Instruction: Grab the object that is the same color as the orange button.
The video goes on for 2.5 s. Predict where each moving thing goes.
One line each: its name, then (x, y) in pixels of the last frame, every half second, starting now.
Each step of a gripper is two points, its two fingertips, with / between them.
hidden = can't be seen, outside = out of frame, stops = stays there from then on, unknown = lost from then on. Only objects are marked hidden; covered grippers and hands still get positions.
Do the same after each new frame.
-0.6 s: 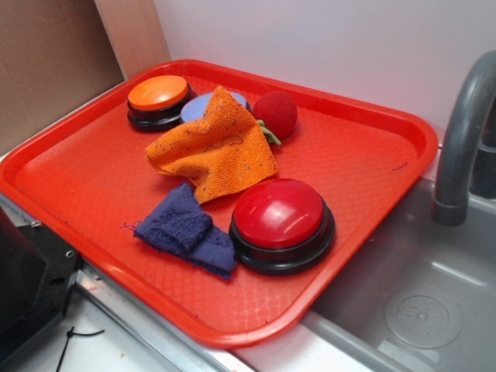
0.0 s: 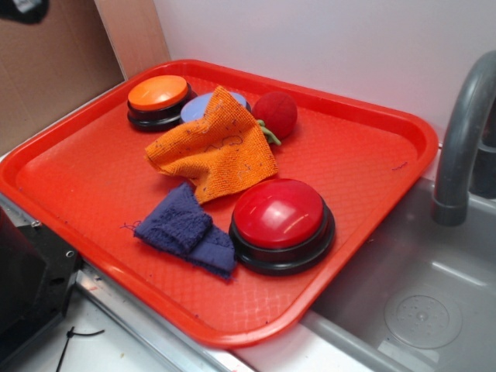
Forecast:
orange cloth: (215, 148) (215, 148) (215, 148) (215, 152) (203, 142) (145, 99)
robot's right gripper: outside/(34, 9) (60, 81)/(116, 82) (139, 131)/(193, 131) (181, 165)/(220, 167) (170, 144)/(191, 144) (109, 79)/(123, 81)

